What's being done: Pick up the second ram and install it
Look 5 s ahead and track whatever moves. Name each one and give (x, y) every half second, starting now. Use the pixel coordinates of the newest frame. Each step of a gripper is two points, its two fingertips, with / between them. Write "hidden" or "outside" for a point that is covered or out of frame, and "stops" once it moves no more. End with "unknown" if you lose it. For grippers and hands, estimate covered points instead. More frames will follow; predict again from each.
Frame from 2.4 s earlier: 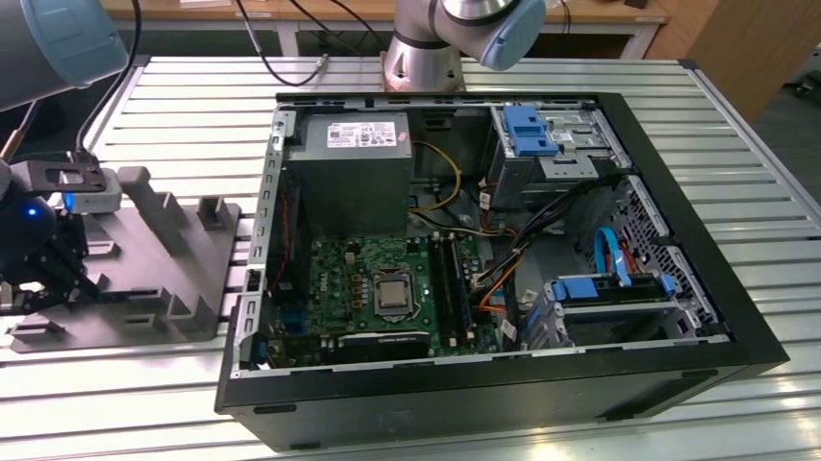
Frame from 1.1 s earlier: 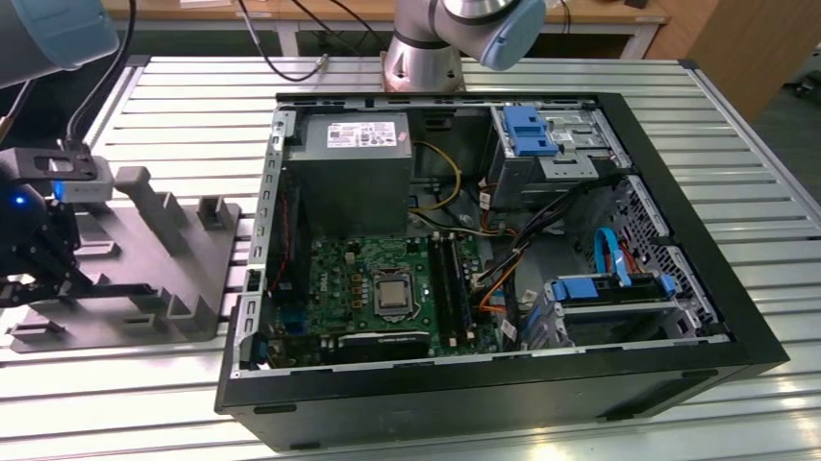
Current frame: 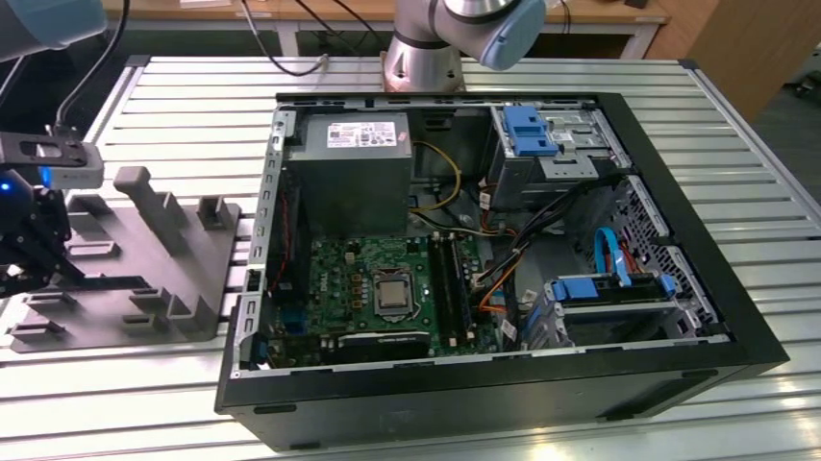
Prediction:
blue RAM stick: (80, 284) (74, 279) (68, 273) (62, 268) (56, 262) (50, 256) (43, 250) (36, 243) (30, 237) (23, 229) (17, 224)
gripper: (81, 288)/(80, 290) (74, 283)/(74, 284) (67, 277)/(66, 279) (59, 271)/(58, 272) (51, 265)/(51, 266) (44, 259)/(44, 260) (37, 253)/(36, 255) (29, 247)/(28, 248) (23, 241)/(22, 242) (16, 235)/(15, 237) (7, 228)/(6, 229)

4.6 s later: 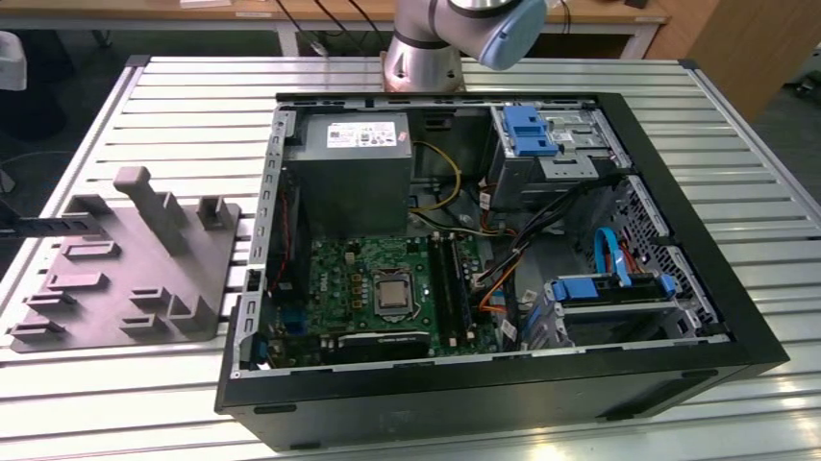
blue RAM stick: (22, 228) (15, 223) (8, 214) (3, 207) (0, 201) (0, 196) (0, 192) stops
gripper: (14, 234)/(13, 235) (5, 227)/(5, 228) outside outside outside outside outside outside outside outside outside

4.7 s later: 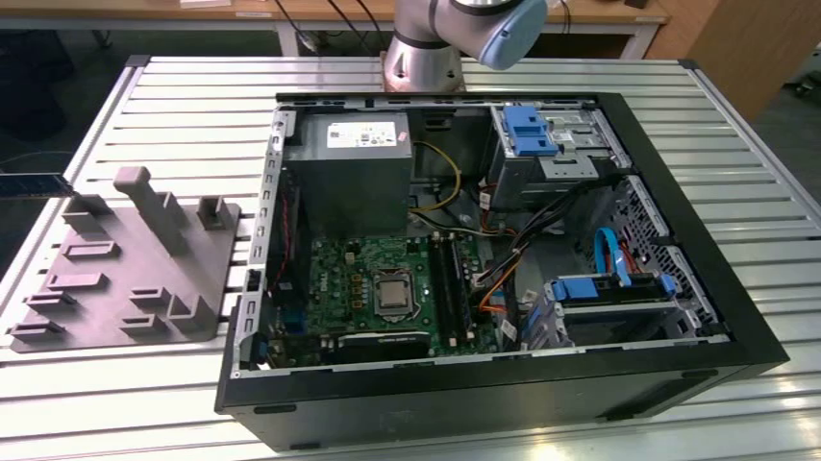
blue RAM stick: (0, 187) (1, 187) (3, 187) (6, 185) (8, 182) (7, 177) (6, 174) (10, 174) (23, 174) (43, 173) (63, 173)
gripper: outside outside outside outside outside outside outside outside (6, 178)/(5, 179) (27, 177)/(26, 179) (51, 177)/(51, 178)

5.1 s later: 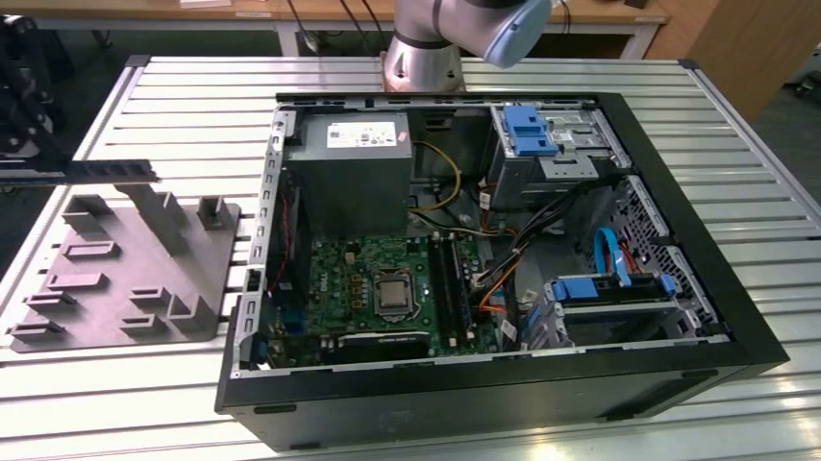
blue RAM stick: (67, 173) (95, 172) (122, 171) (152, 170) (181, 169) (209, 168) (240, 167) (269, 166) (296, 165) (322, 165) (350, 164)
gripper: (57, 176)/(56, 178) (85, 176)/(84, 177) (114, 175)/(114, 176) (143, 174)/(142, 175) (172, 173)/(171, 174) (200, 172)/(199, 173) (228, 171)/(228, 172) (261, 170)/(261, 171) (288, 169)/(288, 170) (315, 168)/(315, 169) (343, 167)/(343, 168)

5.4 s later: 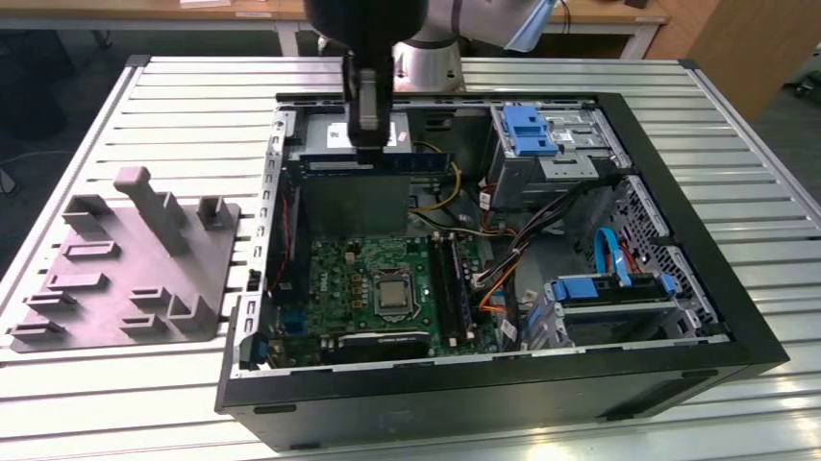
blue RAM stick: (375, 164) (387, 165) (392, 168) (394, 172) (398, 176) (400, 179) (400, 182) (400, 184) (400, 187) stops
gripper: (364, 167)/(364, 168) (385, 166)/(385, 167) (386, 168)/(386, 169) (389, 173)/(389, 175) (395, 177)/(395, 178) (396, 181)/(396, 182) (396, 184)/(396, 185) (396, 185)/(396, 186) (396, 190)/(396, 191) stops

